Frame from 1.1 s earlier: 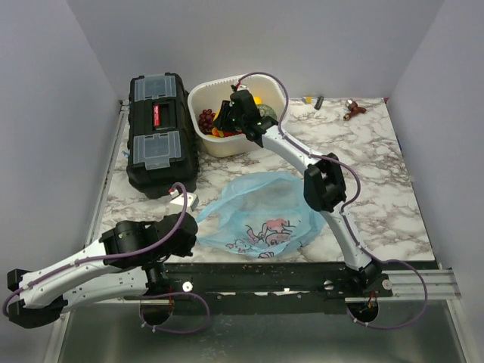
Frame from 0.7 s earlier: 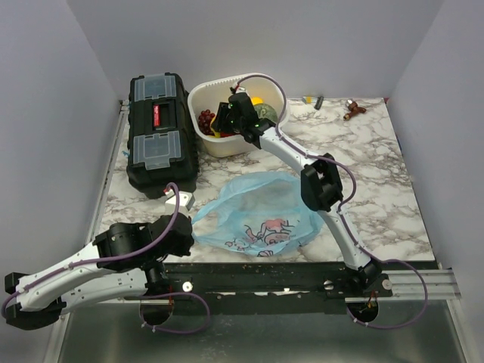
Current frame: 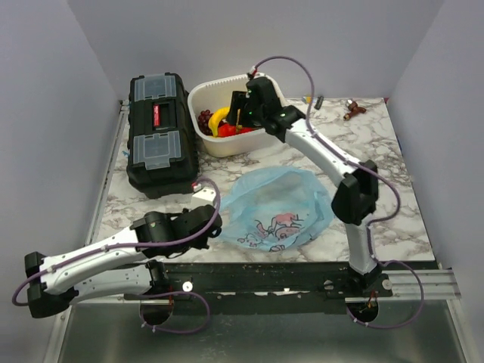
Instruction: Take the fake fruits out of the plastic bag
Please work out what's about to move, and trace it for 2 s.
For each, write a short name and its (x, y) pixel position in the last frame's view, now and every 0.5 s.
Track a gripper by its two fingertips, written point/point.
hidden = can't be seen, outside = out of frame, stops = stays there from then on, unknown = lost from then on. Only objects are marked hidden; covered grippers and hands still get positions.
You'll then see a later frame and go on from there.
light blue plastic bag: (275, 209) (292, 198) (300, 191) stops
robot's left gripper: (205, 235)/(206, 235) (229, 211)/(230, 211) (217, 199)/(242, 205) (178, 181)/(206, 188) (121, 195)/(136, 208)
robot's right gripper: (228, 119)/(245, 120) (286, 147)/(308, 148) (329, 160)/(355, 164) (370, 171)/(395, 175) (425, 182)/(444, 185)

